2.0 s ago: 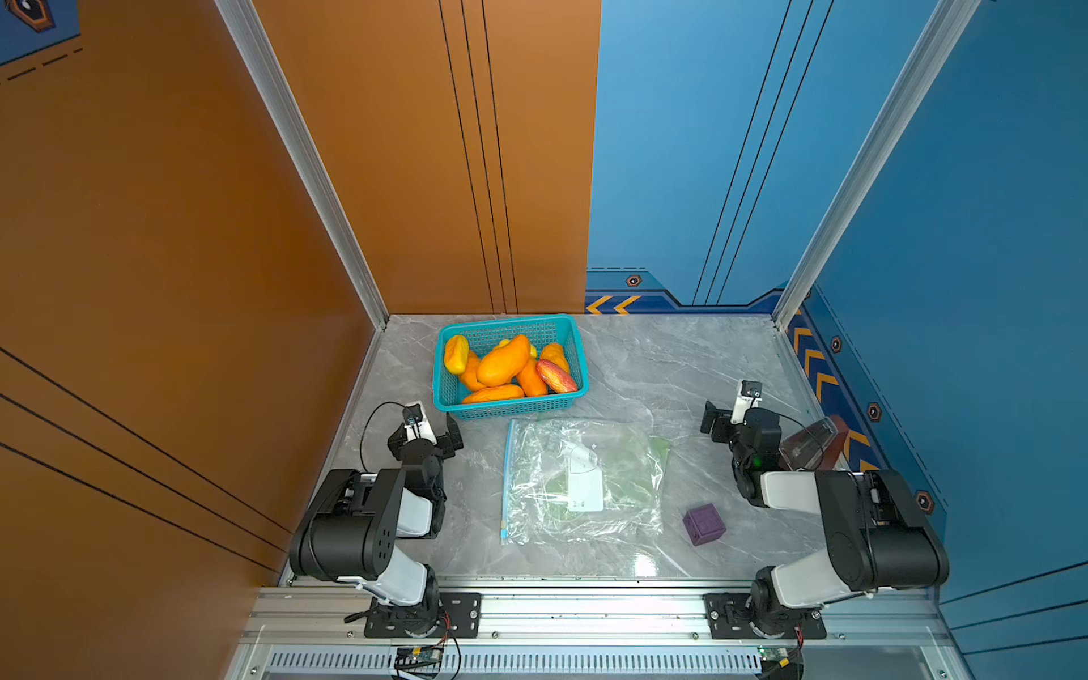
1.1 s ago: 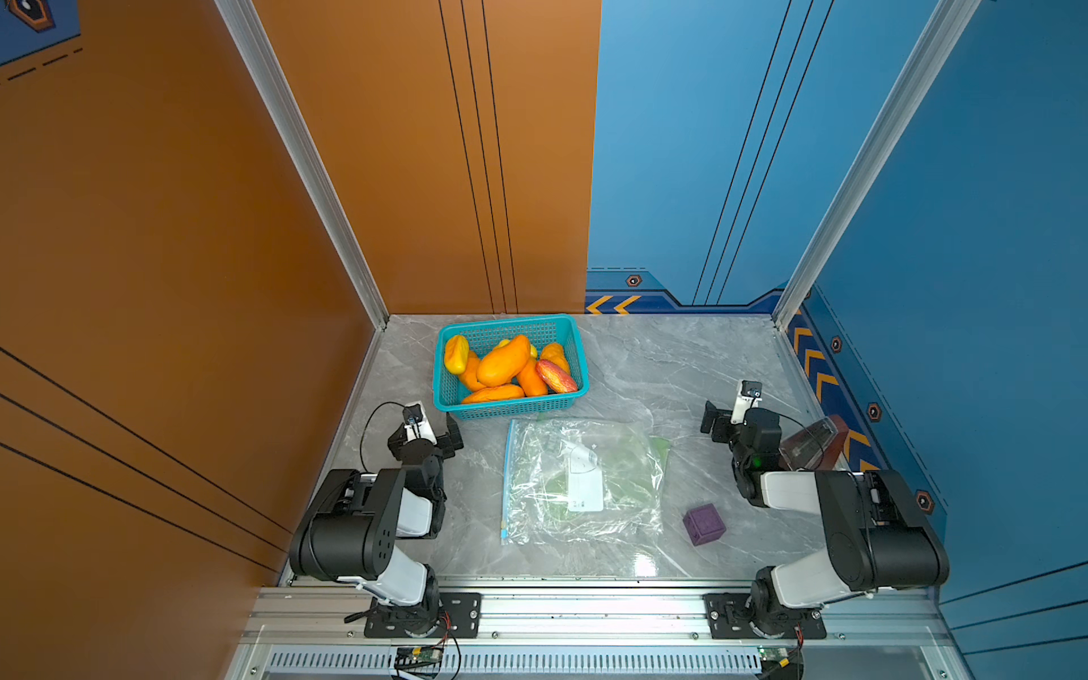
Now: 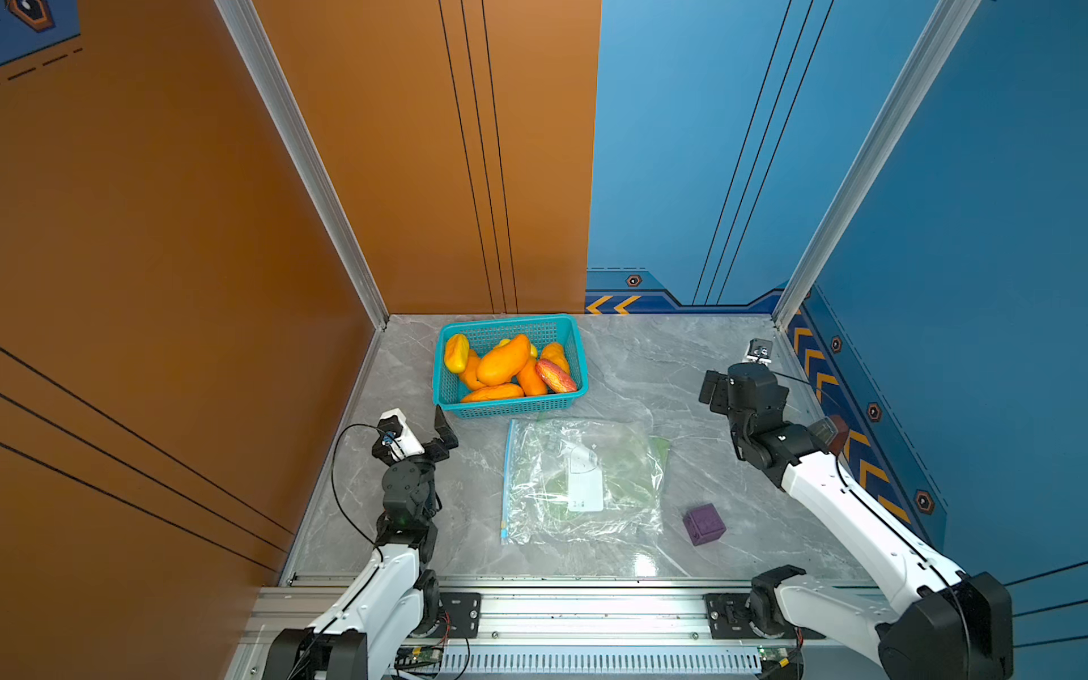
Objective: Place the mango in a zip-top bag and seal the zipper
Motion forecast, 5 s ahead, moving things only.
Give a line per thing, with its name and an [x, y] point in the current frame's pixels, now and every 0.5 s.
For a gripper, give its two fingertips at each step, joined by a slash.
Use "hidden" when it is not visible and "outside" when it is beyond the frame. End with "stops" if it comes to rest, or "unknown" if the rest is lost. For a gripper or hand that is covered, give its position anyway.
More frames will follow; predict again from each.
clear zip-top bag: [585, 481] [585, 481] [585, 481] [595, 472] [616, 458] [626, 457] [627, 457] [629, 457] [632, 456] [643, 445] [647, 440]
robot's left gripper: [395, 421]/[439, 407] [438, 416]/[477, 403] [465, 434]/[502, 419] [467, 444]/[505, 428] [495, 443]/[526, 432] [520, 453]/[536, 448] [535, 460]/[553, 453] [546, 459]/[568, 448] [569, 444]/[577, 440] [580, 426]/[581, 425] [595, 412]/[595, 411]
robot's right gripper: [712, 375]/[761, 385] [649, 413]/[697, 411] [633, 463]/[676, 456] [649, 444]/[650, 443] [691, 423]/[692, 423] [683, 411]/[708, 408] [660, 402]/[689, 398] [637, 412]/[665, 407] [646, 406]/[676, 404] [623, 441]/[653, 435] [598, 446]/[630, 437]

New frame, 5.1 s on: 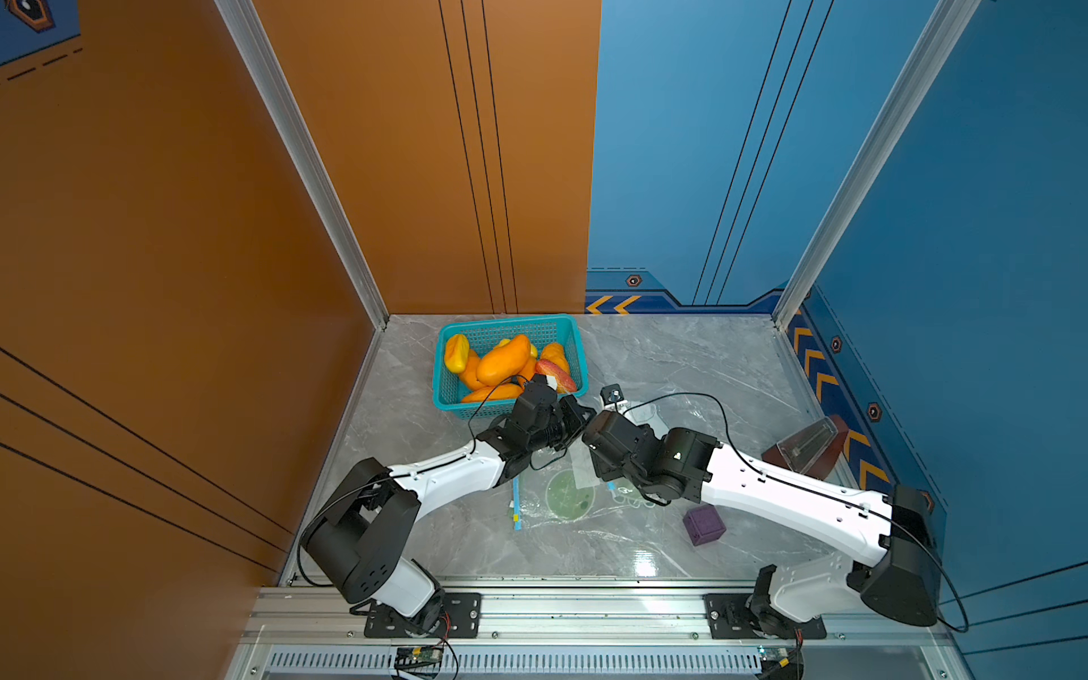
clear zip-top bag: [648, 439] [648, 439] [648, 439] [647, 438] [646, 437] [644, 431] [646, 426] [657, 424] [670, 409] [694, 375] [703, 374]
robot's left gripper: [595, 413]/[595, 412] [595, 413]/[595, 412] [595, 414]/[595, 413] [595, 415]/[595, 414] [594, 416]/[596, 414] [582, 420]/[593, 407] [616, 413]/[630, 403] [629, 422]/[640, 415] [649, 402]/[649, 402] [674, 365]/[675, 365] [688, 358]/[689, 358]
robot's right gripper: [596, 447]/[628, 437] [591, 458]/[621, 445] [599, 453]/[625, 442] [608, 449]/[626, 441] [616, 445]/[617, 445] [634, 437]/[635, 437] [644, 432]/[645, 432] [650, 427]/[651, 427] [672, 416]/[673, 416] [709, 376]/[725, 379] [700, 360]/[728, 367]

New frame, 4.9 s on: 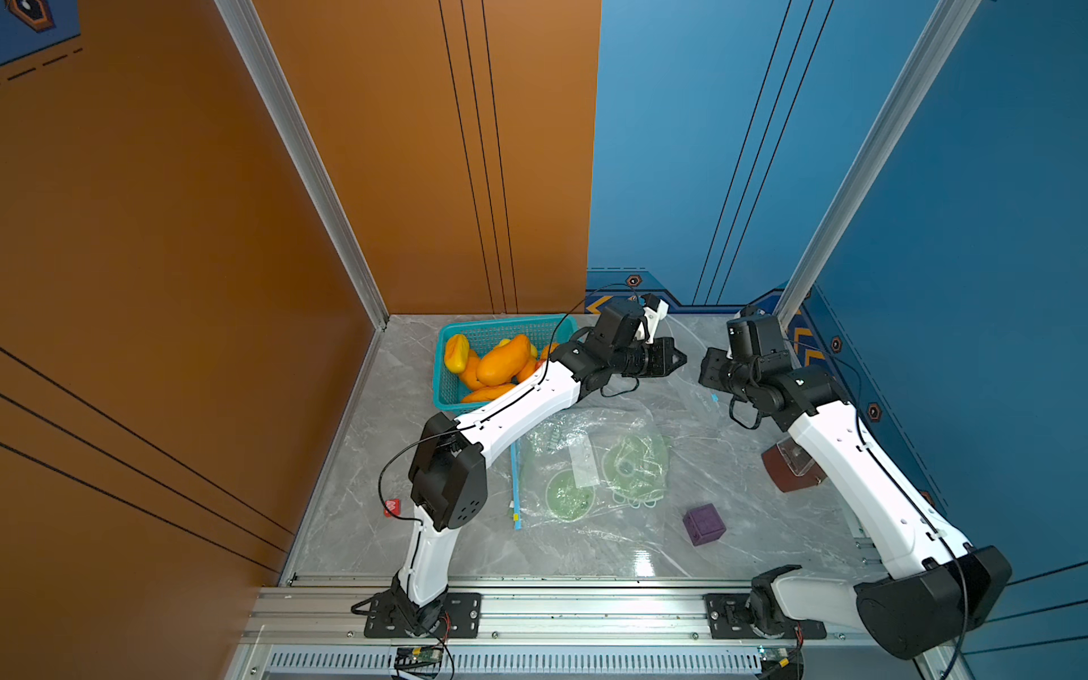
clear zip-top bag: [704, 374] [702, 374] [694, 386] [690, 382] [682, 384] [672, 384] stops
robot's left gripper: [686, 359]/[687, 359] [693, 360]/[694, 360] [649, 372]/[650, 372] [638, 363]/[652, 360] [571, 355]/[607, 345] [493, 359]/[532, 351] [498, 348]/[536, 359] [494, 349]/[529, 365] [484, 353]/[518, 366] [494, 347]/[520, 352] [499, 330]/[526, 331]
robot's right gripper: [703, 363]/[729, 369] [689, 361]/[720, 368] [734, 352]/[743, 352] [711, 353]/[712, 353] [693, 356]/[694, 356] [680, 358]/[681, 358] stops

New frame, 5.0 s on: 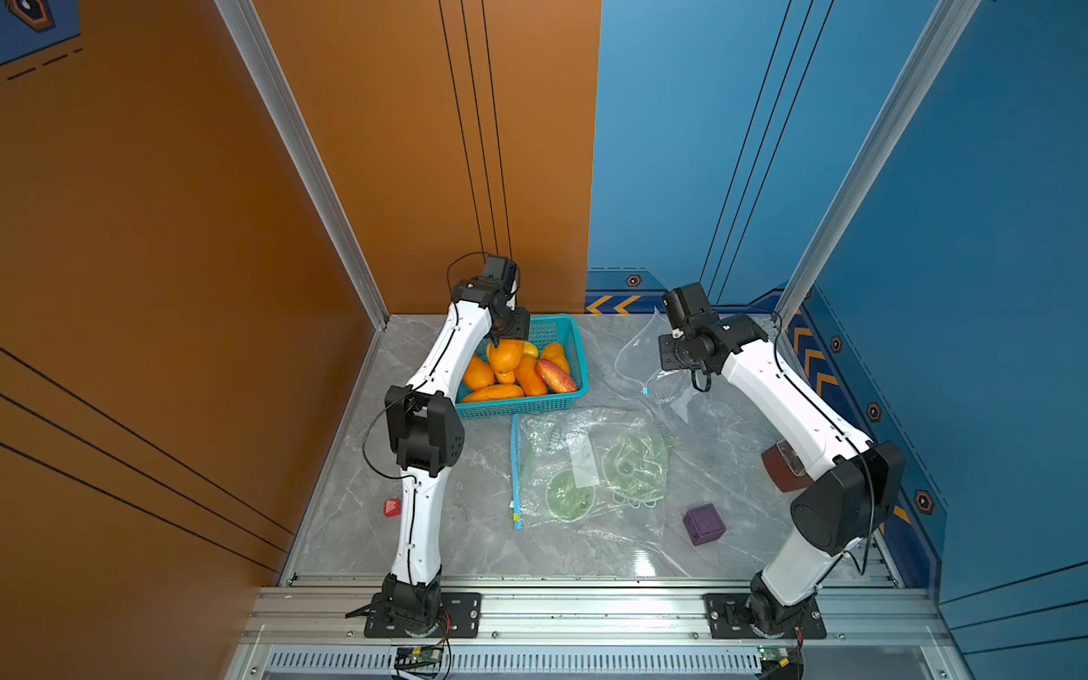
large orange mango: [505, 348] [562, 309] [610, 289] [642, 296] [667, 300] [674, 315] [672, 339] [674, 366] [682, 401] [682, 409] [681, 410]
robot's left gripper: [499, 330]/[526, 331] [559, 276]/[587, 274] [610, 282]/[638, 282] [638, 289]/[667, 289] [662, 283]/[692, 285] [664, 290]/[694, 294] [660, 298]/[692, 302] [661, 305]/[696, 308] [628, 288]/[669, 291] [583, 318]/[627, 327] [511, 358]/[557, 365]
robot's right gripper: [679, 352]/[680, 352] [679, 356]/[680, 356] [677, 350]/[678, 350] [683, 344]/[684, 344] [688, 340]/[689, 340] [695, 335]/[696, 336] [698, 334]/[698, 335] [697, 335]/[698, 335] [693, 336]/[694, 337] [689, 337]/[689, 337] [683, 338]/[683, 338]

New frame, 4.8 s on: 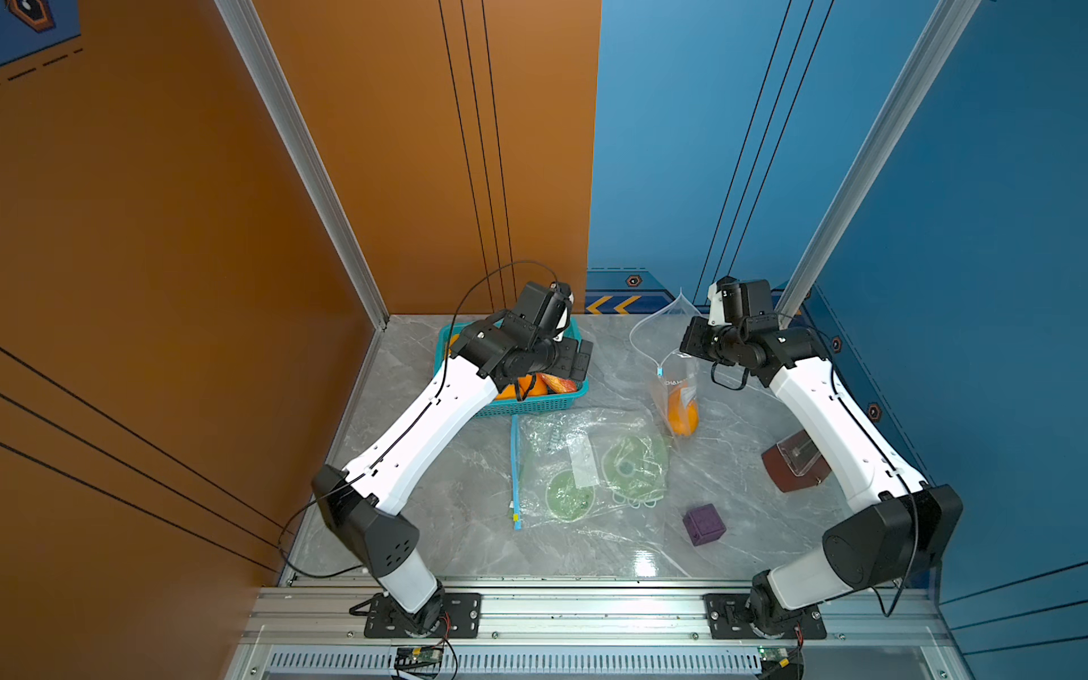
clear zip-top bag: [672, 367] [670, 367] [666, 365] [664, 364] [650, 362] [631, 359] stops
large orange mango: [682, 410] [680, 410] [680, 409] [680, 408] [670, 402] [655, 393] stops
red-blushed mango: [556, 376] [556, 376] [556, 376] [556, 376] [557, 376] [558, 377] [559, 377] [556, 359] [565, 325] [594, 325] [618, 353]
robot's left gripper: [538, 346]/[584, 358] [486, 361]/[529, 355] [502, 377]/[532, 355] [529, 372]/[552, 350] [537, 376]/[557, 356] [541, 376]/[558, 359] [547, 374]/[554, 366] [542, 358]/[551, 350] [550, 314]/[559, 306] [599, 299]/[610, 295] [596, 321]/[616, 315]
robot's right gripper: [685, 337]/[686, 338] [679, 338]/[680, 338] [674, 338]/[675, 338] [673, 338]/[673, 339] [653, 339]/[654, 339] [636, 325]/[636, 325] stops

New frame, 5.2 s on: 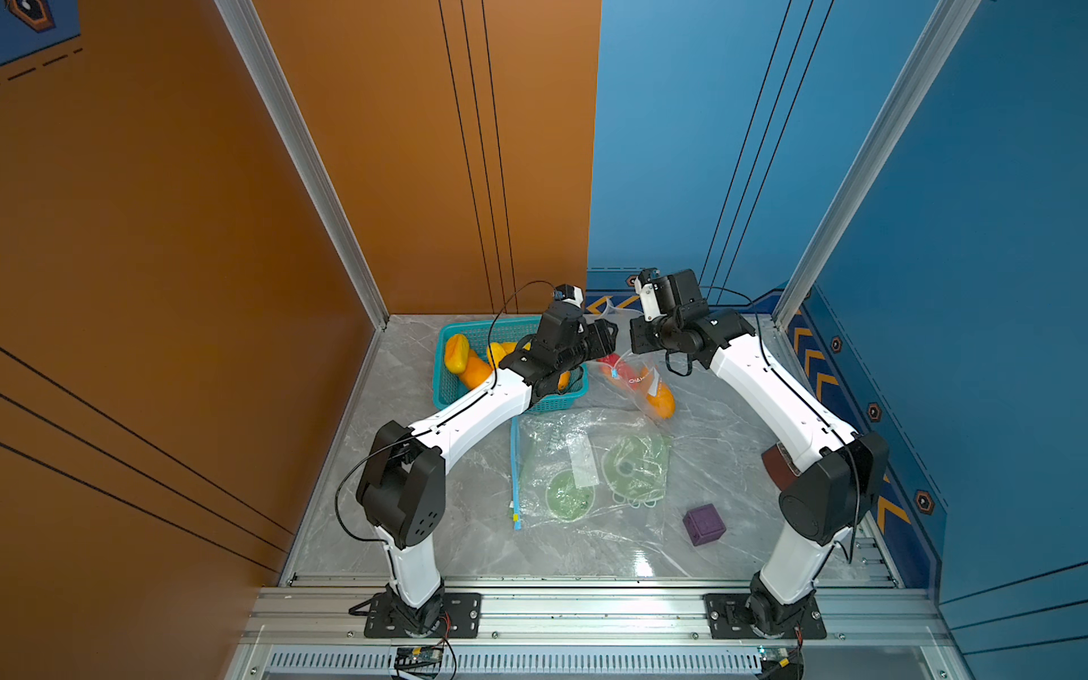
red-blushed mango: [624, 372] [643, 390] [637, 399] [636, 399] [636, 399] [636, 399] [636, 399] [636, 399] [637, 399] [635, 401] [627, 403]
yellow mango: [500, 360] [500, 360] [500, 361] [501, 363] [501, 364] [502, 364] [507, 360] [528, 342] [562, 307] [595, 301] [609, 316]
robot's left gripper: [594, 334]/[617, 328] [562, 331]/[595, 320] [487, 345]/[525, 329] [478, 354]/[509, 342] [485, 352]/[514, 343] [492, 355]/[506, 350] [490, 344]/[501, 340] [514, 321]/[526, 316] [553, 295]/[568, 291] [584, 286]/[598, 283] [599, 309]/[613, 308]

